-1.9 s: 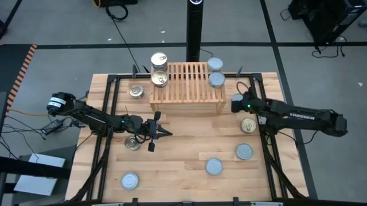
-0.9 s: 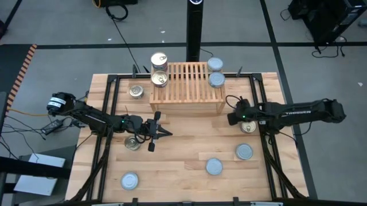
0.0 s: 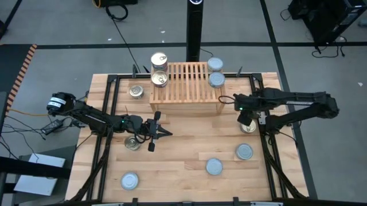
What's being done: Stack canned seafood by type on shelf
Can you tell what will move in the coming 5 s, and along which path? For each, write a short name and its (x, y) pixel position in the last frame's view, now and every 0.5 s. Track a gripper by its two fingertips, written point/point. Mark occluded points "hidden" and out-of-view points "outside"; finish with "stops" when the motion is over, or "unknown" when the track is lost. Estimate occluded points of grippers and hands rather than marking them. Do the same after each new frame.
robot's right gripper: (244, 111)/(247, 105) (249, 115)/(251, 106) (251, 112)/(253, 102) (254, 115)/(256, 105) (252, 115)/(254, 106) (252, 115)/(253, 109) (251, 115)/(252, 110) (252, 112)/(253, 108) (241, 105)/(242, 105) (243, 98)/(243, 98) (245, 108)/(245, 108)

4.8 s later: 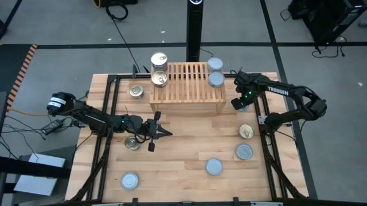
light blue can: (242, 105) (241, 112) hidden (210, 135) (206, 137) (205, 137) stops
robot's left gripper: (172, 134)/(172, 135) (172, 134)/(172, 135) (172, 134)/(172, 135) (172, 134)/(172, 135) (172, 134)/(172, 135) (179, 136)/(179, 136) (192, 134)/(192, 134) (197, 130)/(197, 130) (199, 126)/(199, 126) (200, 127)/(200, 128) (200, 132)/(200, 132)
robot's right gripper: (244, 105)/(244, 105) (244, 115)/(244, 115) (241, 125)/(241, 125) (221, 136)/(221, 136) (209, 142)/(210, 139) (216, 140)/(218, 136) (216, 143)/(216, 142) (210, 147)/(210, 146) (209, 144)/(209, 144) stops

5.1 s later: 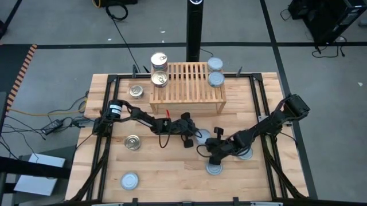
light blue can: (202, 137) (202, 137) (201, 137) (200, 136) (198, 135) (197, 135) stops
robot's left gripper: (199, 132)/(199, 132) (199, 135)/(199, 135) (199, 135)/(199, 135) (196, 135)/(196, 135) (194, 132)/(194, 132) (192, 129)/(192, 130) (188, 128)/(188, 129) (185, 129)/(185, 130) (176, 134)/(176, 134) stops
robot's right gripper: (206, 144)/(206, 143) (204, 142)/(204, 141) (203, 140)/(203, 139) (203, 138)/(203, 137) (204, 139)/(204, 139) (204, 140)/(204, 139) (203, 141)/(204, 139) (202, 143)/(204, 137) (200, 144)/(202, 138) (198, 142)/(202, 132) (198, 139)/(202, 128)

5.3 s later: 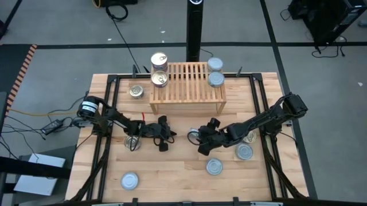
light blue can: (194, 134) (194, 134) (194, 133) (195, 133) (195, 133) (198, 123) (201, 110) (211, 69) hidden hidden hidden
robot's right gripper: (197, 139)/(201, 129) (197, 137)/(201, 128) (196, 137)/(199, 129) (195, 137)/(198, 129) (195, 137)/(197, 131) (193, 138)/(195, 132) (198, 124)/(199, 118) (211, 77)/(212, 71) (213, 66)/(213, 60) (215, 67)/(215, 61) (215, 69)/(215, 60)

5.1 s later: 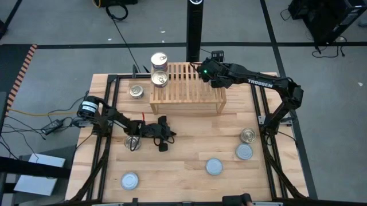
robot's left gripper: (176, 134)/(176, 135) (176, 134)/(176, 135) (176, 134)/(176, 135) (176, 135)/(176, 135) (176, 135)/(176, 135) (176, 135)/(176, 136) (176, 136)/(176, 137) (176, 139)/(175, 140) (172, 144)/(172, 144) (168, 149)/(168, 150) (159, 152)/(159, 153)
robot's right gripper: (215, 69)/(215, 60) (215, 69)/(215, 59) (214, 67)/(215, 56) (213, 68)/(215, 59) (207, 71)/(208, 71) (193, 101)/(193, 100) (191, 127)/(191, 127) (197, 138)/(197, 138) (203, 150)/(203, 150) (211, 157)/(211, 156) (210, 155)/(210, 155)

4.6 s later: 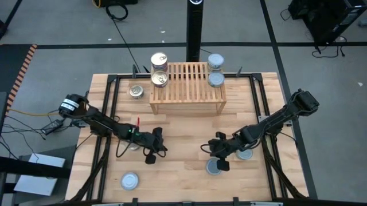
silver pull-tab can: (132, 142) hidden hidden hidden hidden hidden hidden (148, 152) stops
robot's left gripper: (167, 150)/(167, 151) (154, 152)/(154, 152) (137, 151)/(137, 152) (149, 155)/(149, 155) (136, 141)/(136, 141) (144, 146)/(144, 146) (153, 144)/(153, 144) (151, 142)/(152, 145) (150, 140)/(151, 144) (147, 143)/(148, 148) (148, 145)/(148, 148)
robot's right gripper: (211, 156)/(211, 156) (210, 155)/(210, 155) (208, 153)/(208, 152) (207, 152)/(207, 152) (207, 151)/(207, 151) (207, 151)/(207, 151) (206, 150)/(206, 150) (204, 151)/(204, 150) (202, 149)/(202, 148) stops

